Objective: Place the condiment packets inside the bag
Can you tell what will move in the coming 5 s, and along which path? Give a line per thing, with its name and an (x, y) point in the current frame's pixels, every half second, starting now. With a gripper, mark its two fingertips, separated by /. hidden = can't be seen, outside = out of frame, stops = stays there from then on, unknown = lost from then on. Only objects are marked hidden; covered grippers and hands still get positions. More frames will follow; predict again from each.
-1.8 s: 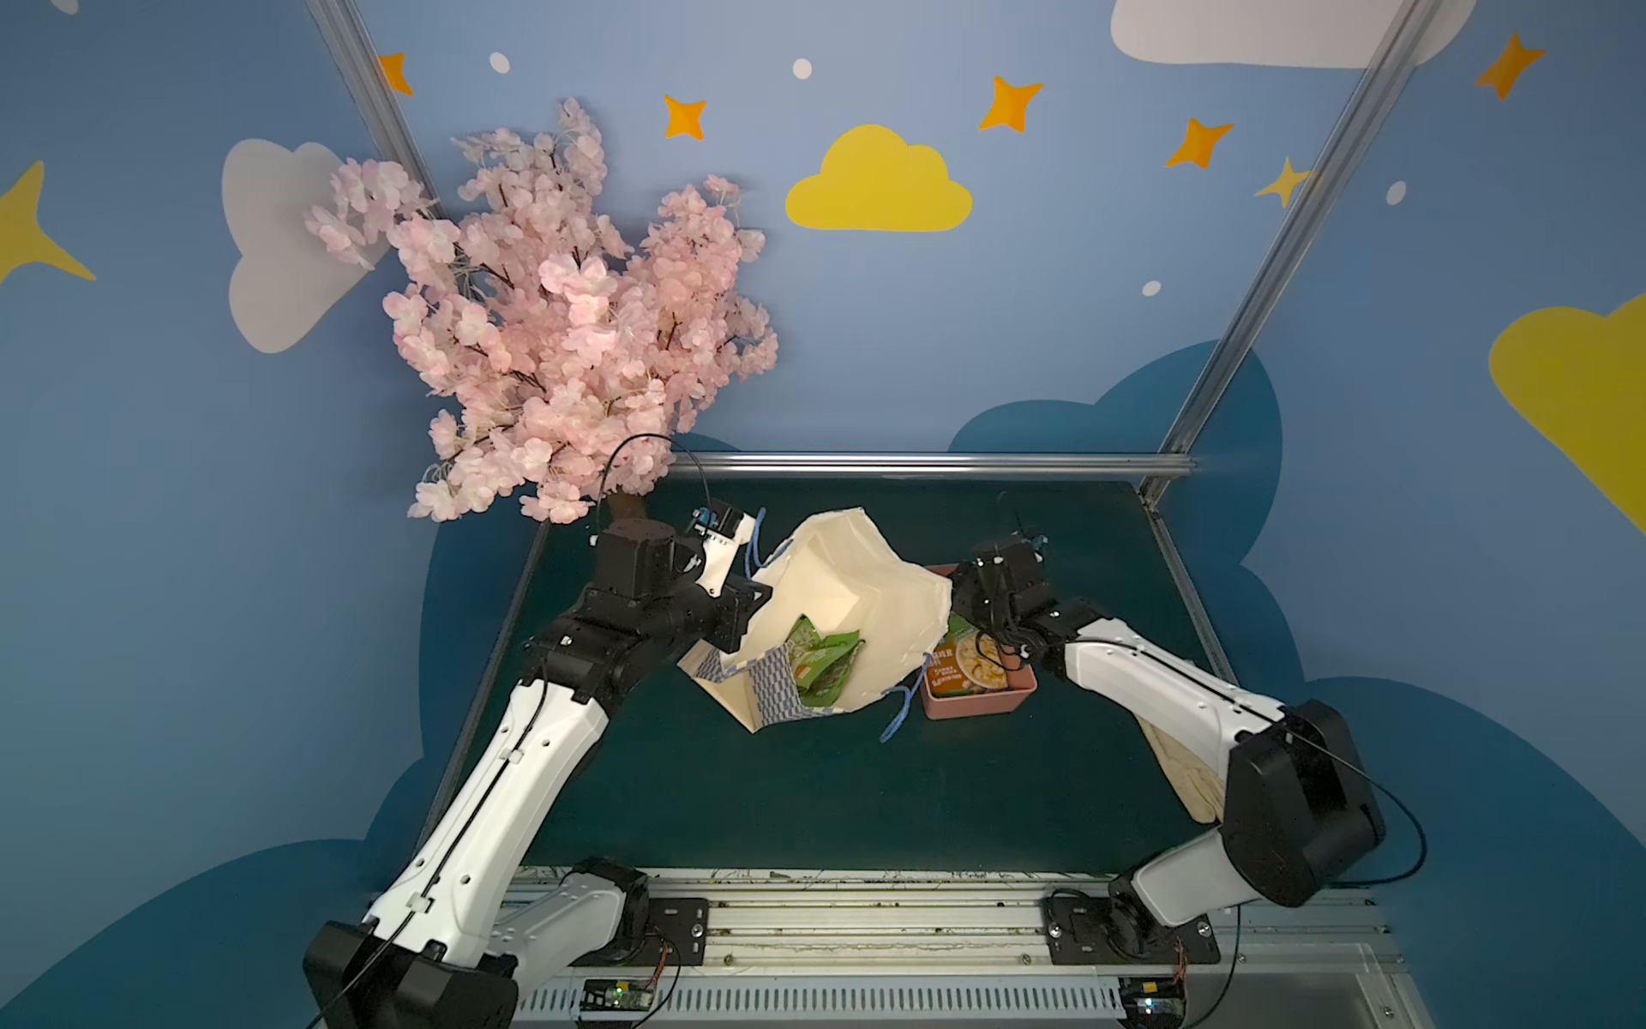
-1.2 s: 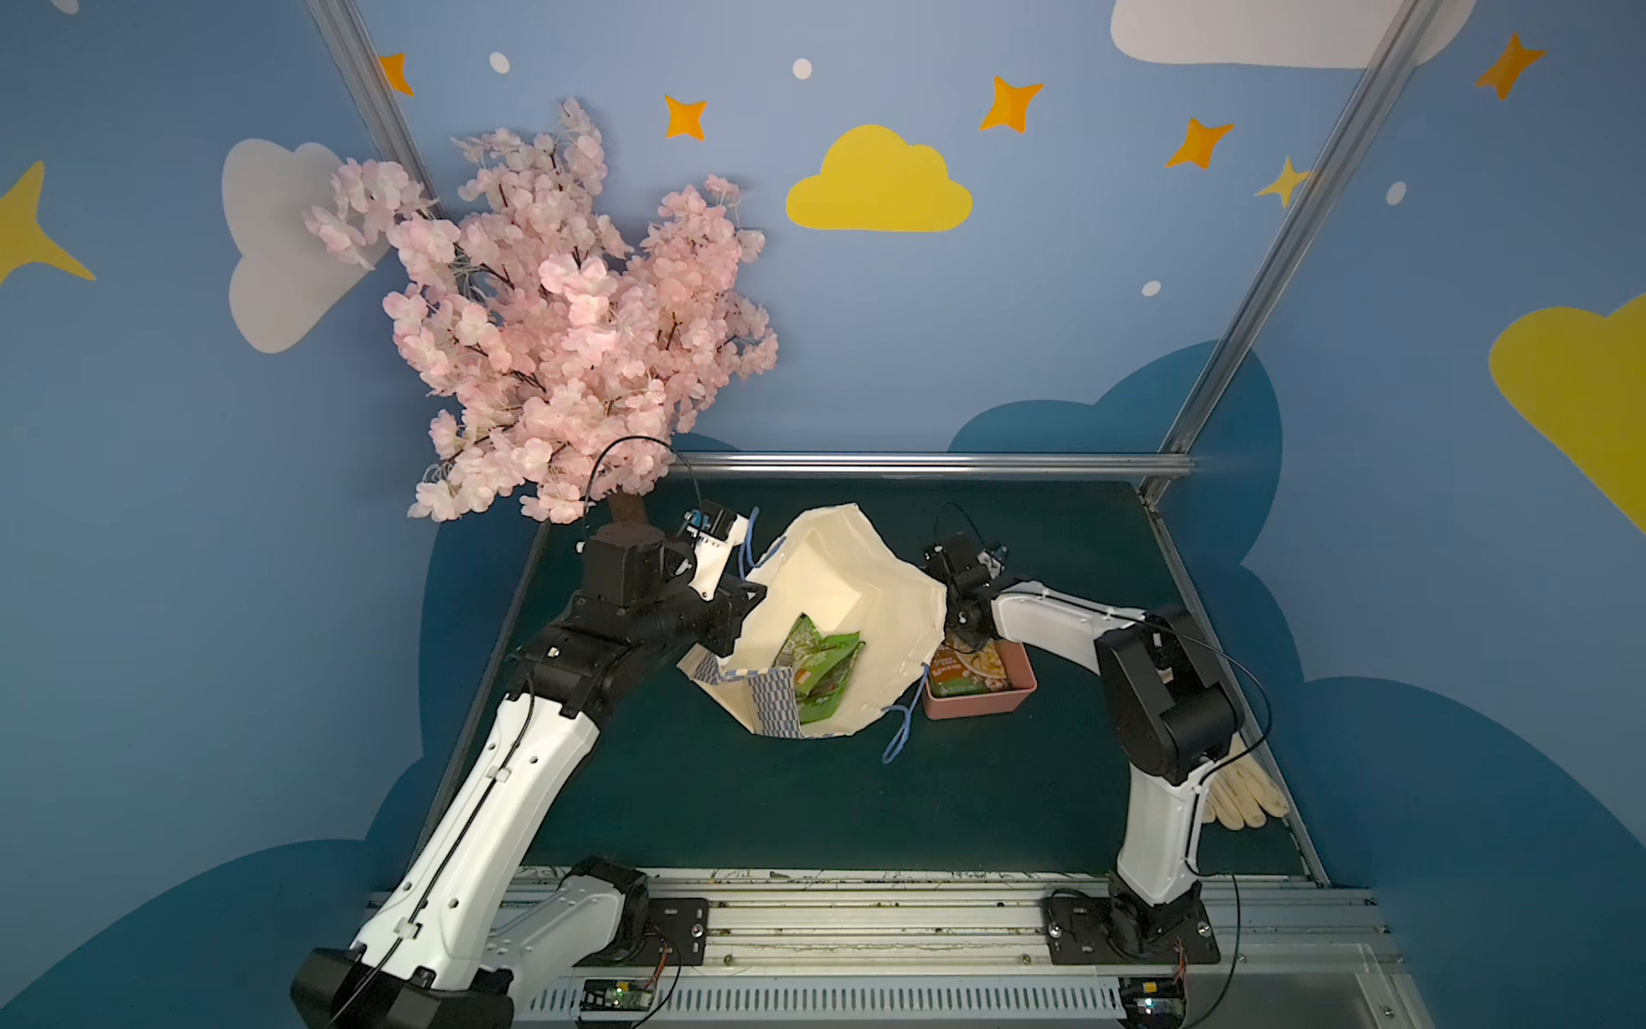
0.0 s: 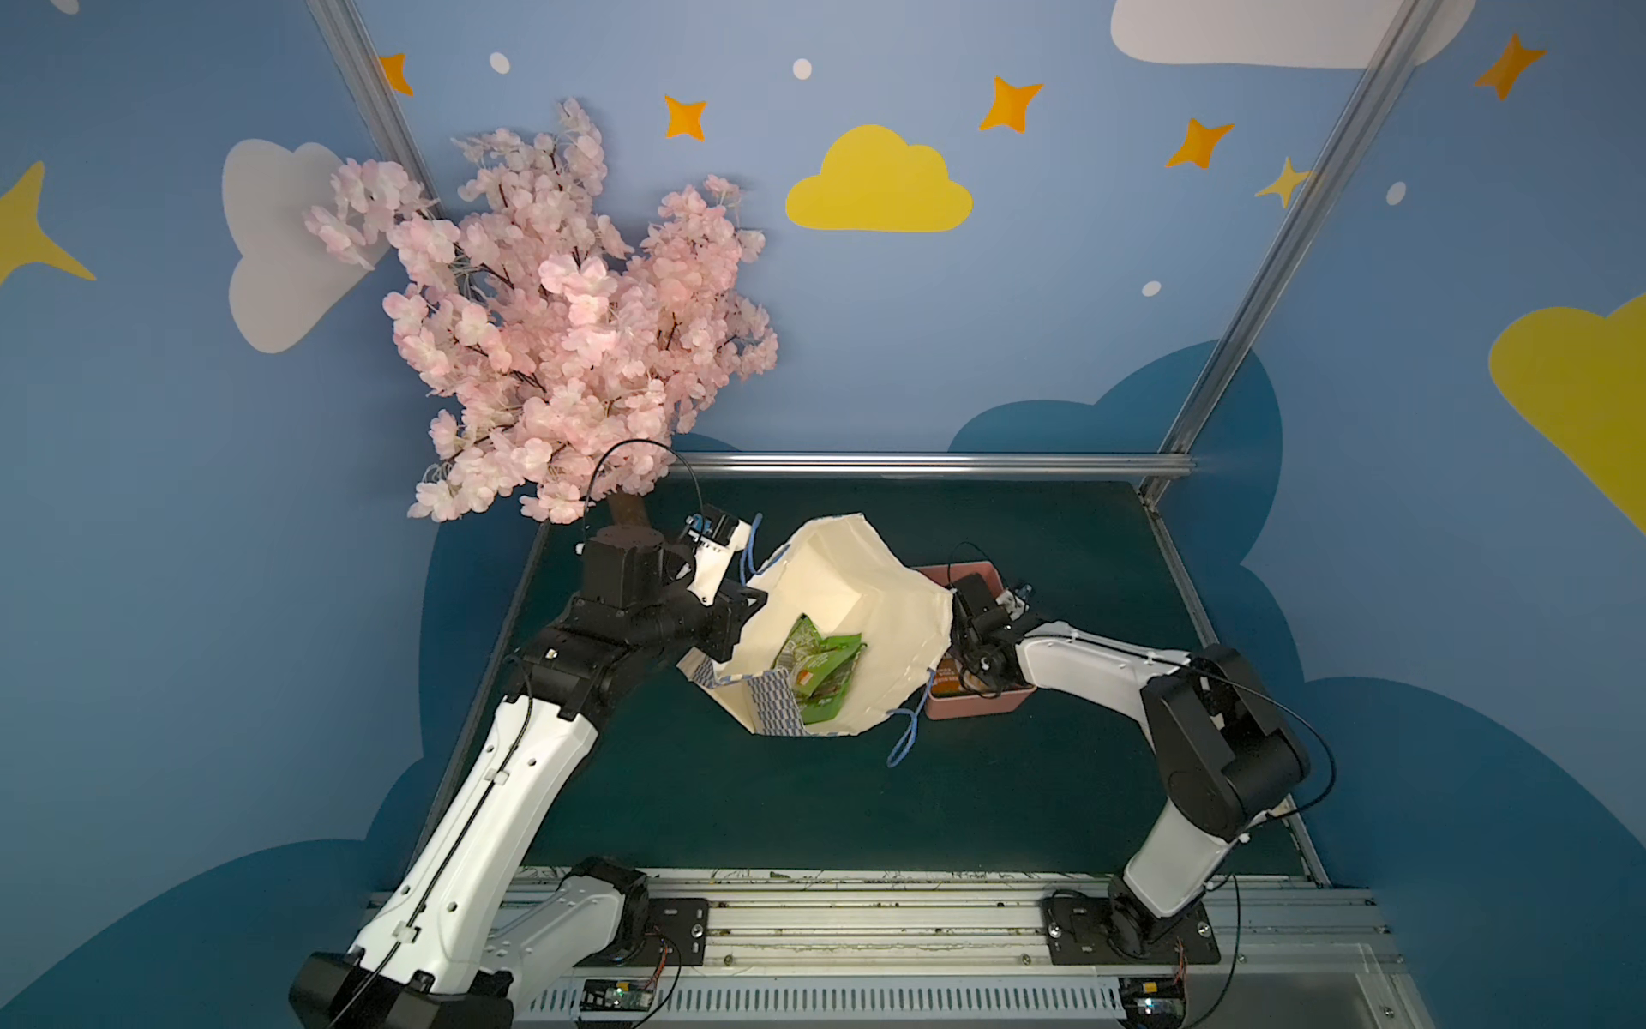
blue checkered paper bag: (818, 628) (820, 631) (820, 633) (819, 631) (817, 627) (816, 626) (814, 626) (800, 625) (748, 605) (746, 610) (748, 625)
pink plastic basket: (972, 641) (965, 639) (958, 638) (957, 638) (952, 634) (941, 624) (930, 613) stops
green and orange packet: (964, 659) (959, 651) (953, 647) (952, 645) (947, 637) (937, 622) (927, 606) (918, 597) stops
green packet: (818, 666) (818, 668) (818, 669) (817, 667) (815, 664) (814, 665) (813, 666) (810, 677) (748, 641) (736, 643) (742, 656)
left gripper: (766, 592)/(764, 599) (766, 595)/(764, 603) (766, 597)/(764, 605) (765, 596)/(763, 604) (763, 593)/(760, 601) (760, 589)/(758, 597) (758, 586)/(755, 594) (738, 574)/(736, 581) (692, 558)/(689, 566) (697, 566)/(694, 574) (701, 568)/(699, 576)
right gripper: (952, 664)/(972, 684) (948, 653)/(961, 677) (948, 631)/(955, 658) (953, 607)/(958, 636) (949, 603)/(957, 632) (944, 604)/(951, 632) (939, 606)/(945, 631) (921, 599)/(929, 625) (908, 548)/(916, 571) (890, 587)/(918, 607) (903, 587)/(927, 609)

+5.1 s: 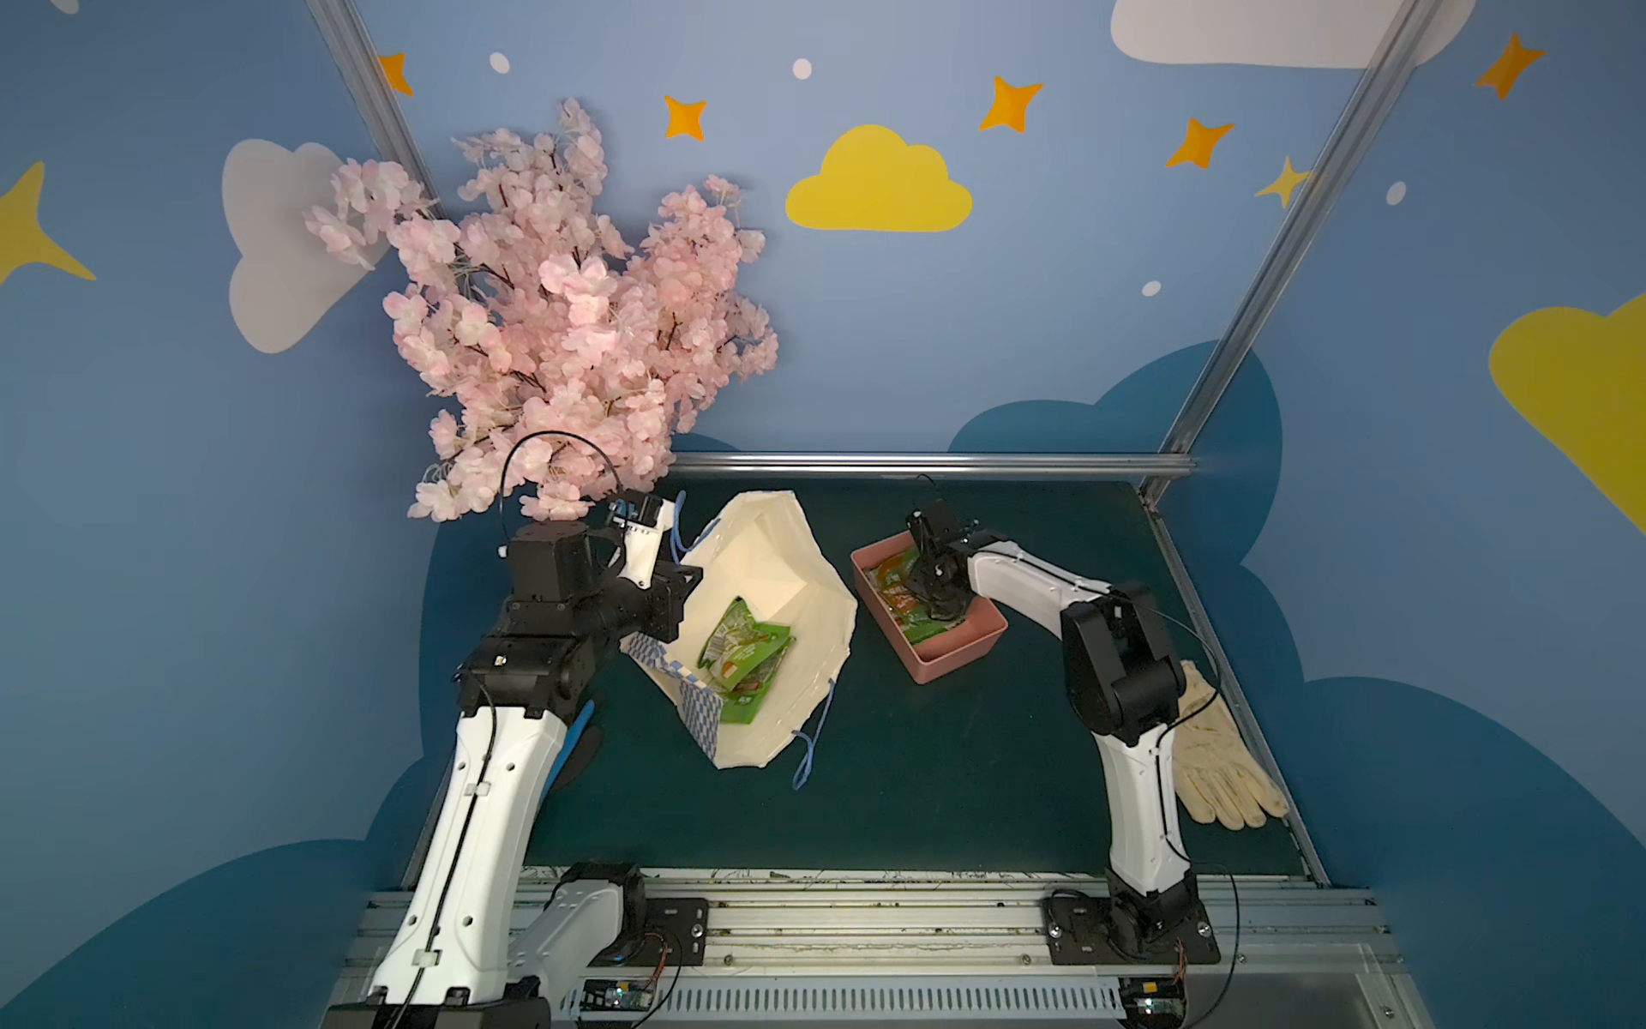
green and orange packet: (913, 594) (910, 592) (904, 588) (897, 584) (888, 577) (880, 567) (882, 561) (898, 494) (853, 512) (814, 535) (786, 567)
right gripper: (905, 587)/(929, 610) (910, 584)/(929, 607) (893, 565)/(909, 587) (875, 546)/(889, 568) (865, 535)/(877, 554) (868, 534)/(879, 549) (877, 527)/(887, 543) (892, 481)/(898, 494) (835, 508)/(840, 520) (814, 519)/(819, 533) (849, 504)/(853, 529)

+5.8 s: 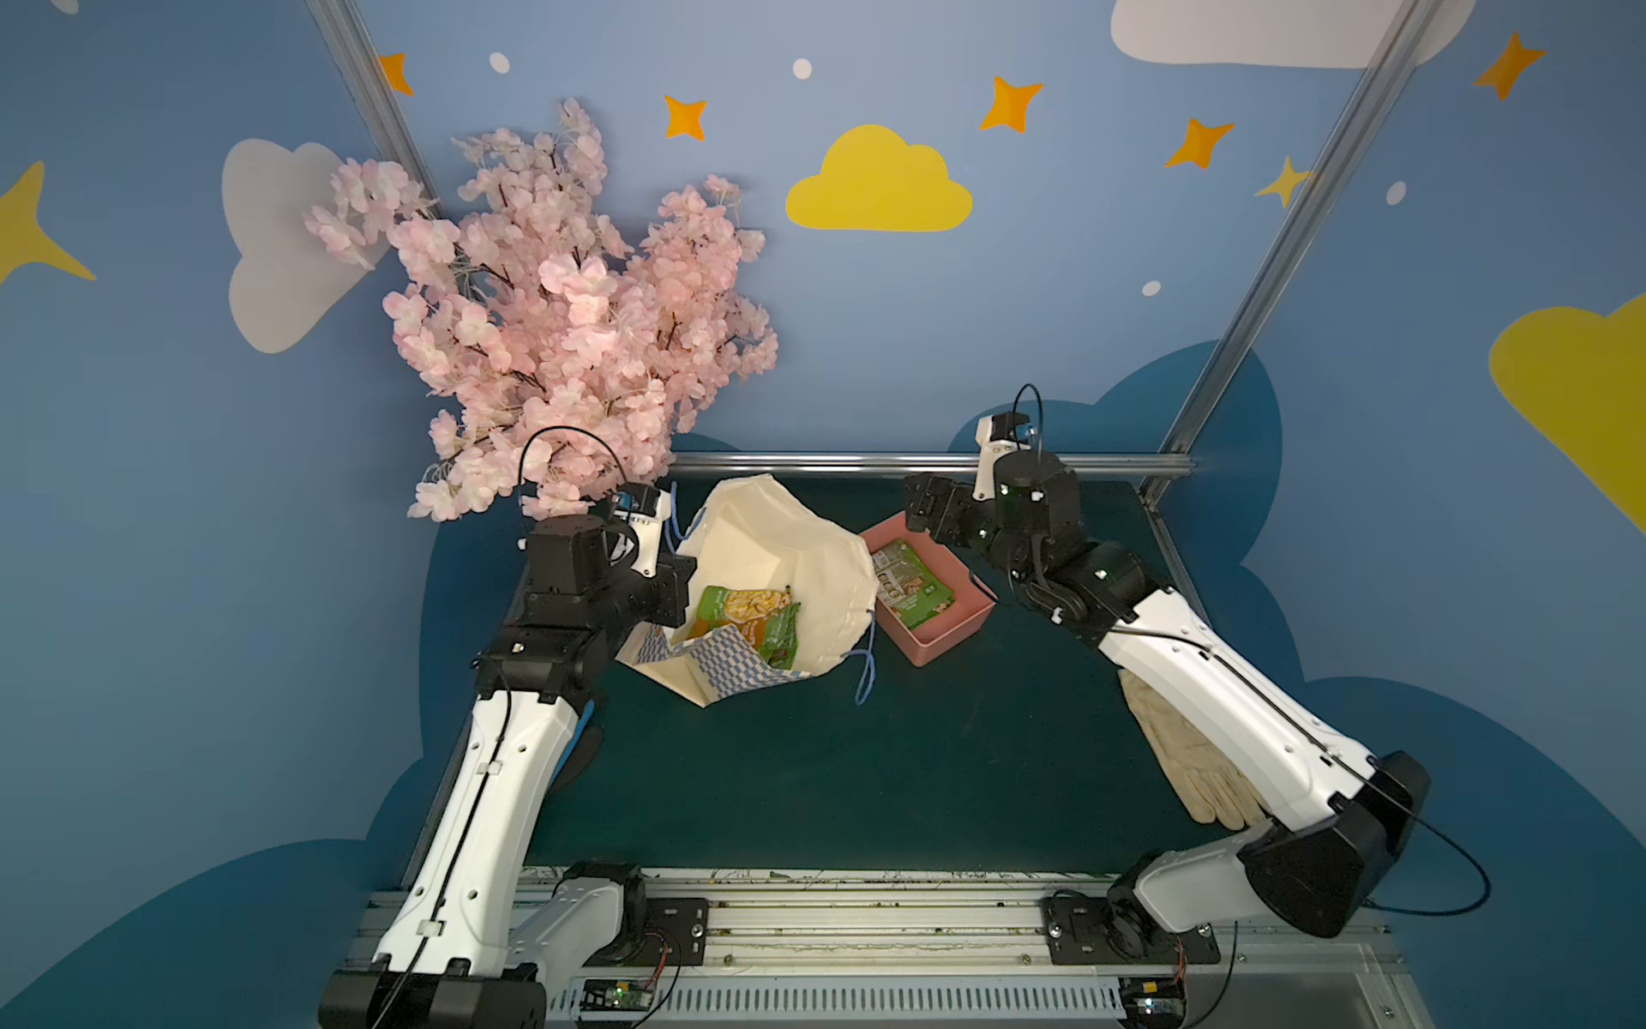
blue checkered paper bag: (751, 592) (751, 594) (752, 596) (757, 598) (760, 601) (761, 602) (761, 602) (760, 603) (759, 603) (730, 613) (705, 619)
pink plastic basket: (921, 589) (921, 589) (918, 589) (913, 584) (909, 580) (908, 579) (910, 581) (909, 580) (892, 573) (868, 564) (856, 559)
green and orange packet: (741, 617) (739, 617) (738, 619) (740, 622) (742, 624) (743, 625) (743, 625) (745, 625) (744, 625) (726, 639) (710, 647)
green and orange packet with white back: (908, 584) (908, 586) (908, 587) (905, 582) (903, 579) (903, 579) (903, 577) (894, 565) (871, 542) (838, 538) (818, 539)
green packet: (761, 635) (761, 635) (763, 638) (764, 644) (765, 647) (766, 648) (766, 648) (765, 652) (764, 654) (741, 669) (721, 678)
left gripper: (697, 558)/(694, 566) (695, 560)/(693, 568) (697, 564)/(695, 572) (703, 567)/(700, 575) (705, 569)/(702, 576) (705, 569)/(702, 576) (705, 569)/(702, 576) (703, 566)/(701, 574) (702, 565)/(700, 573) (679, 558)/(677, 566) (659, 554)/(657, 562)
right gripper: (905, 481)/(908, 522) (887, 545)/(910, 577) (883, 573)/(909, 601) (889, 569)/(908, 596) (890, 558)/(904, 585) (886, 551)/(901, 579) (890, 556)/(905, 581) (889, 553)/(903, 574) (871, 539)/(882, 557) (843, 526)/(853, 546) (817, 522)/(829, 543)

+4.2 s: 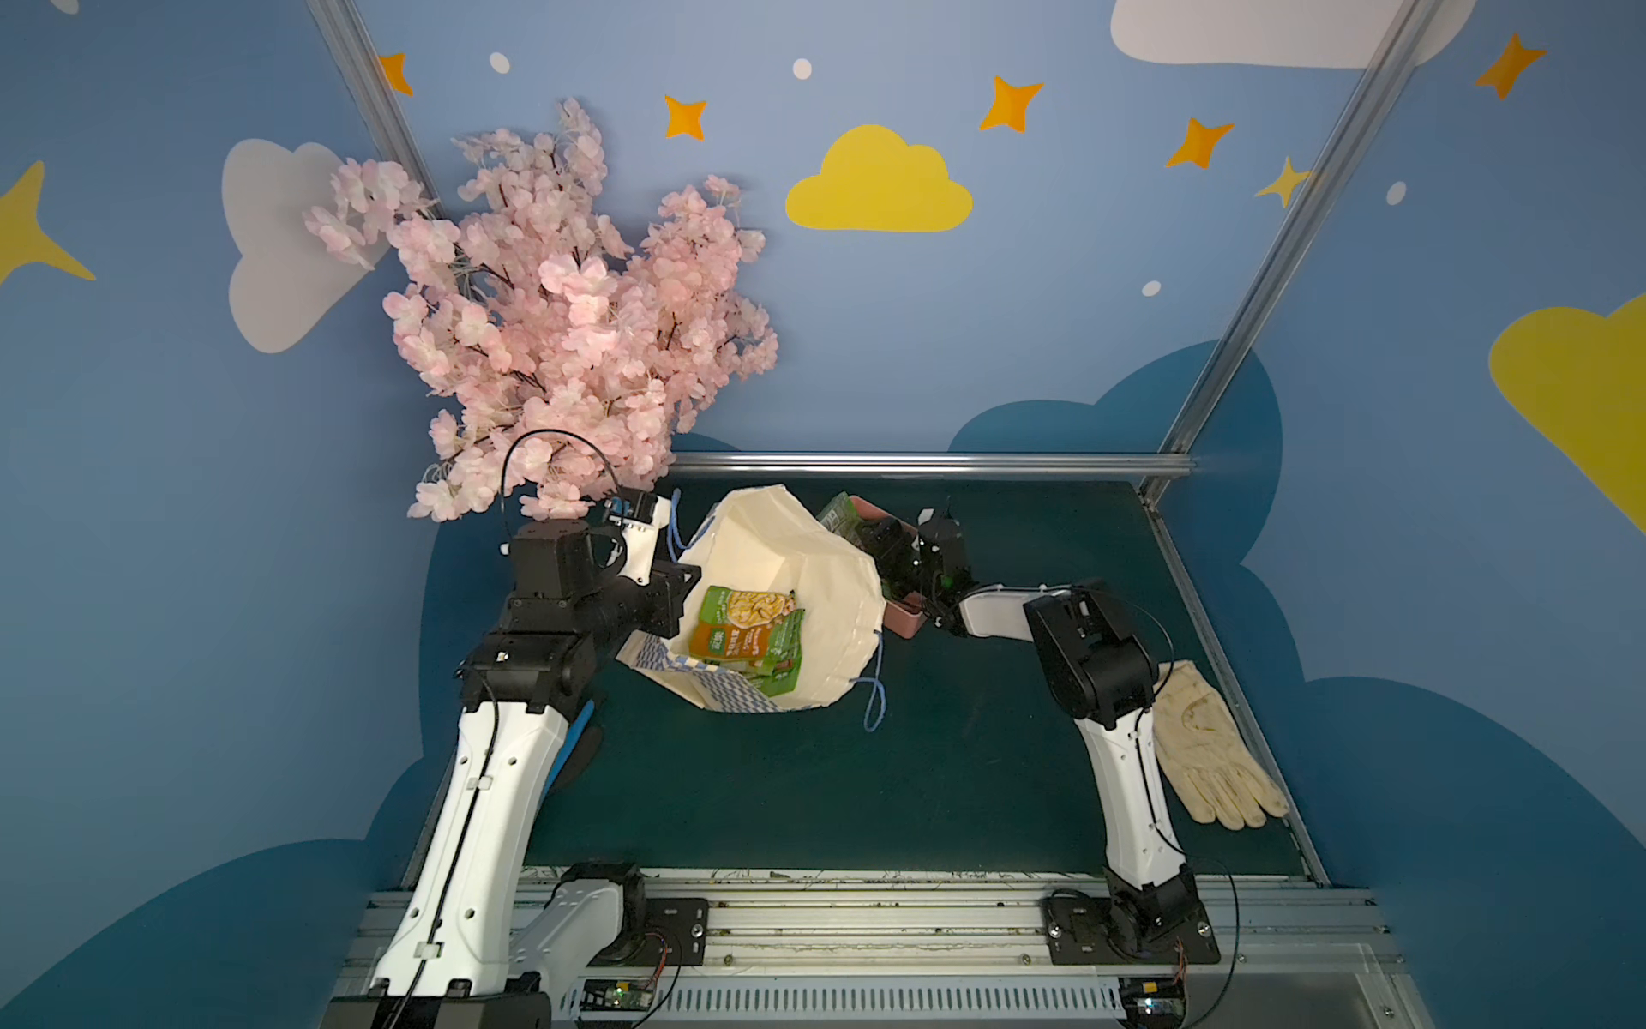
blue checkered paper bag: (759, 602) (710, 620) (706, 618) (708, 619) (710, 623) (712, 627) (694, 603) (703, 609) (724, 623) (729, 623) (737, 642)
pink plastic basket: (882, 569) (859, 561) (855, 558) (853, 556) (851, 556) (849, 556) (859, 562) stops
green and orange packet: (743, 625) (715, 648) (710, 647) (709, 646) (706, 648) (703, 650) (686, 634) (694, 634) (710, 639) (711, 636) (723, 645)
green and orange packet with white back: (862, 535) (823, 540) (816, 537) (815, 536) (821, 539) (827, 542) (847, 553) (866, 533) (854, 520) (795, 607) (761, 686)
green packet: (764, 653) (725, 679) (722, 676) (723, 675) (723, 678) (723, 681) (712, 649) (718, 656) (730, 672) (730, 661) hidden
left gripper: (702, 566)/(700, 574) (664, 553)/(661, 561) (658, 555)/(655, 562) (655, 558)/(653, 565) (654, 563)/(652, 570) (653, 568)/(651, 575) (639, 566)/(636, 574) (655, 567)/(653, 575) (683, 567)/(680, 575) (689, 569)/(687, 577) (700, 573)/(698, 580)
right gripper: (862, 533)/(872, 551) (831, 522)/(841, 543) (810, 522)/(822, 543) (803, 525)/(816, 546) (811, 533)/(822, 552) (819, 541)/(829, 559) (851, 549)/(860, 563) (874, 520)/(880, 533) (850, 510)/(853, 522) (768, 574)/(786, 596) (751, 580)/(786, 623)

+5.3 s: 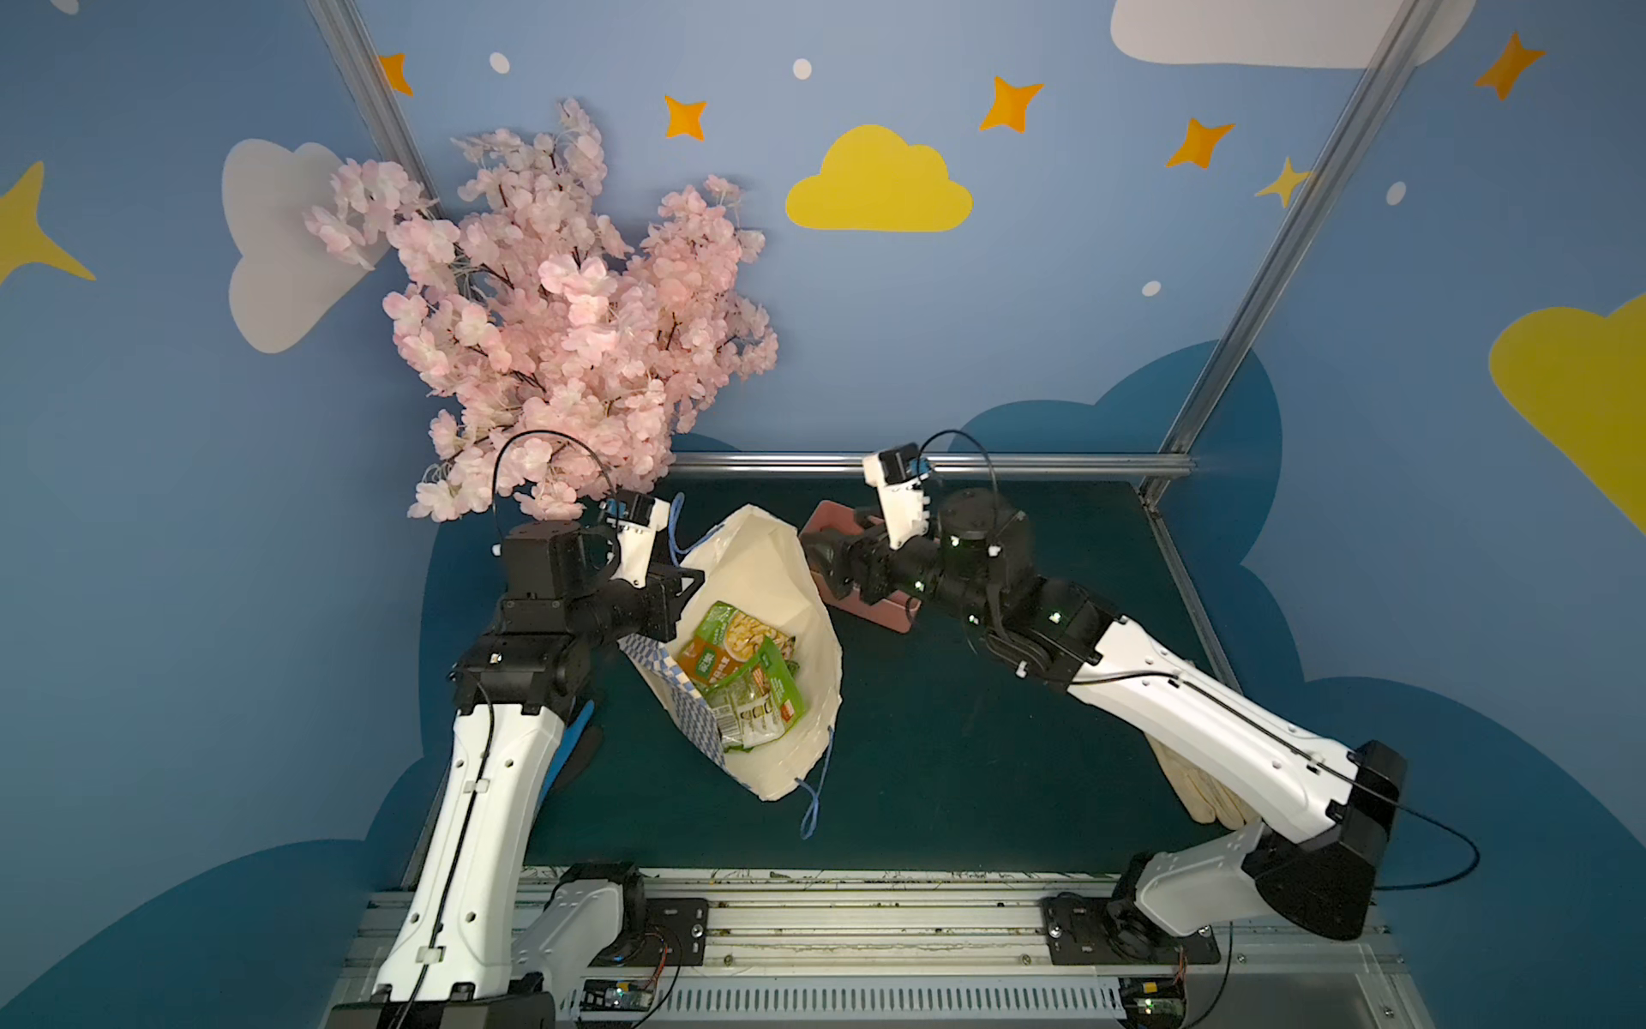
pink plastic basket: (867, 566) (867, 566) (890, 580) (913, 594) (916, 597) (916, 597) (911, 591) stops
green and orange packet: (730, 651) (764, 653) (746, 643) (729, 632) stops
green and orange packet with white back: (756, 697) (782, 687) (765, 680) (749, 673) (738, 673) stops
green and yellow packet: (859, 566) (862, 566) (879, 578) (897, 589) stops
right gripper: (802, 543)/(828, 589) (818, 533)/(833, 558) (847, 550)/(858, 577) (876, 568)/(882, 596) (874, 569)/(893, 593) (868, 569)/(893, 590) (883, 569)/(903, 591) (881, 556)/(897, 583) (869, 549)/(885, 573) (846, 560)/(866, 581) (858, 569)/(875, 587)

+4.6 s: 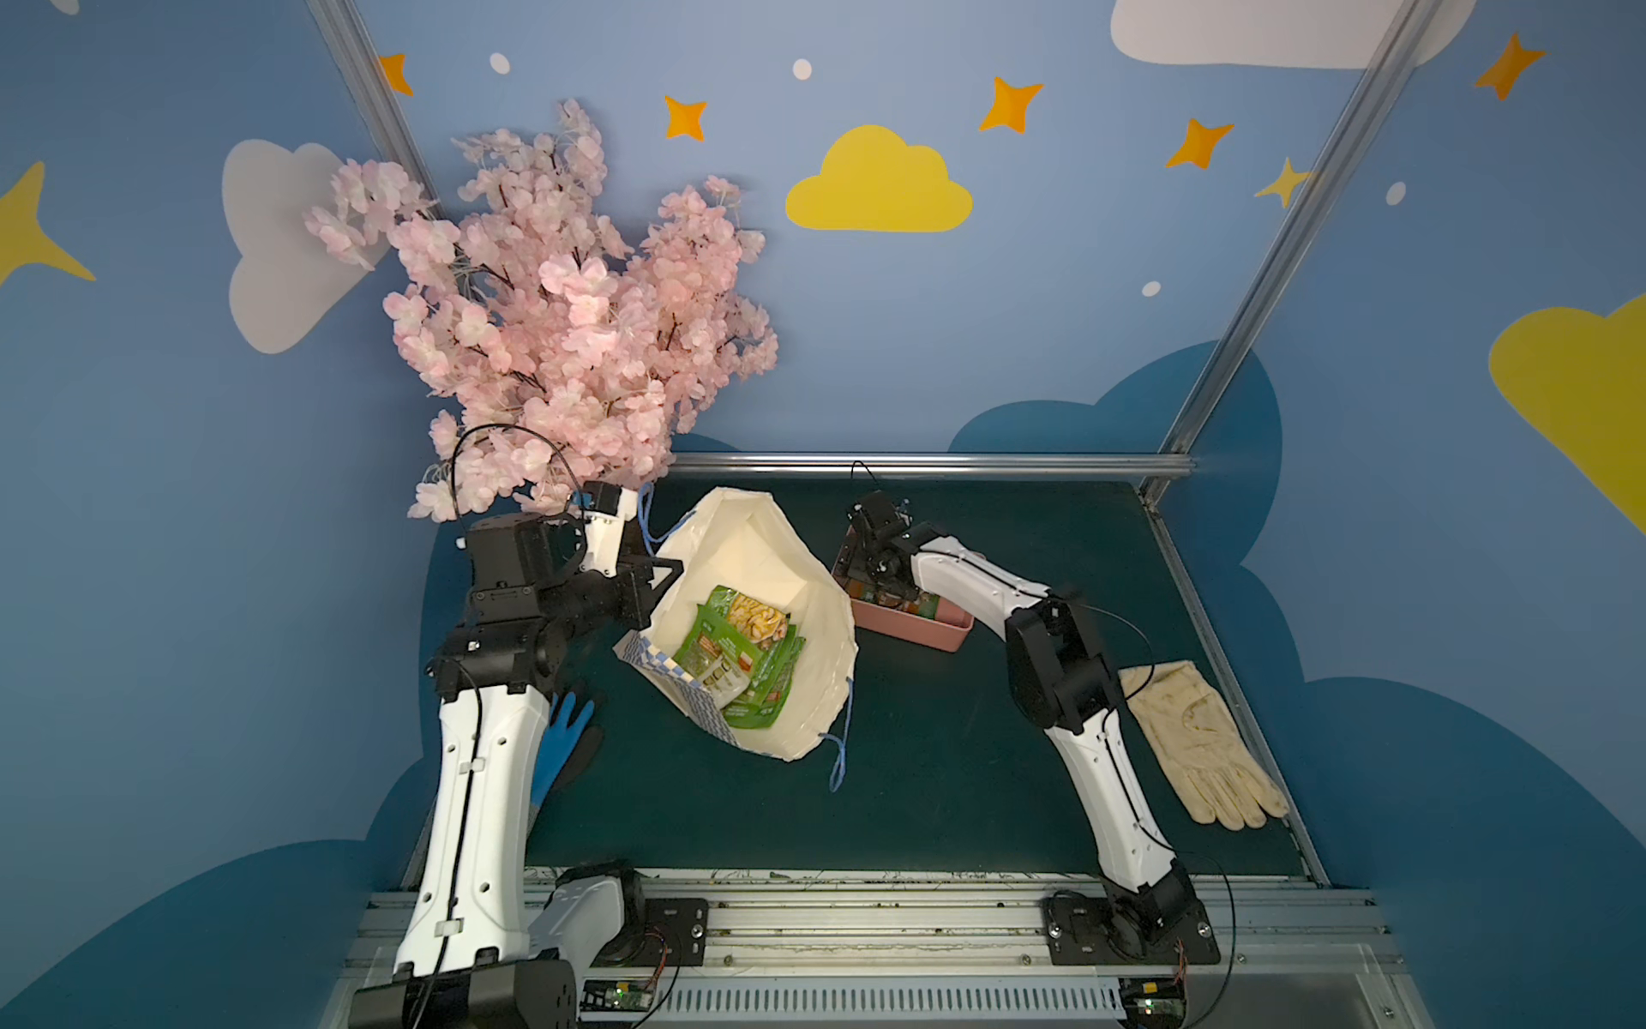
blue checkered paper bag: (743, 625) (735, 634) (727, 643) (723, 646) (724, 642) (730, 640) (754, 639) (792, 642) (783, 634) (743, 624) (712, 628)
green and orange packet: (736, 633) (729, 642) (722, 651) (713, 655) (709, 652) (718, 648) (742, 647) (783, 657) (781, 658) (754, 651) (743, 643)
green and orange packet with white back: (736, 671) (727, 681) (718, 691) (714, 695) (721, 690) (729, 685) (753, 684) (796, 690) (798, 678) (779, 659) hidden
green and yellow packet: (887, 584) (896, 583) (905, 582) (908, 570) (904, 546) (879, 536) (837, 570) (822, 652) (803, 668) (781, 644) (756, 635)
left gripper: (682, 561)/(679, 569) (677, 567)/(674, 574) (672, 573)/(669, 580) (673, 578)/(670, 586) (684, 581)/(682, 589) (698, 577)/(695, 585) (717, 573)/(714, 581) (741, 577)/(739, 585) (727, 583)/(725, 591) (677, 594)/(677, 608) (607, 615)/(607, 653)
right gripper: (841, 563)/(862, 584) (862, 570)/(878, 588) (882, 577)/(895, 592) (893, 568)/(902, 580) (892, 540)/(899, 550) (868, 522)/(873, 533) (829, 520)/(839, 541) (832, 535)/(855, 583) (872, 538)/(887, 587) (953, 537)/(947, 573) (1070, 543)/(1052, 579)

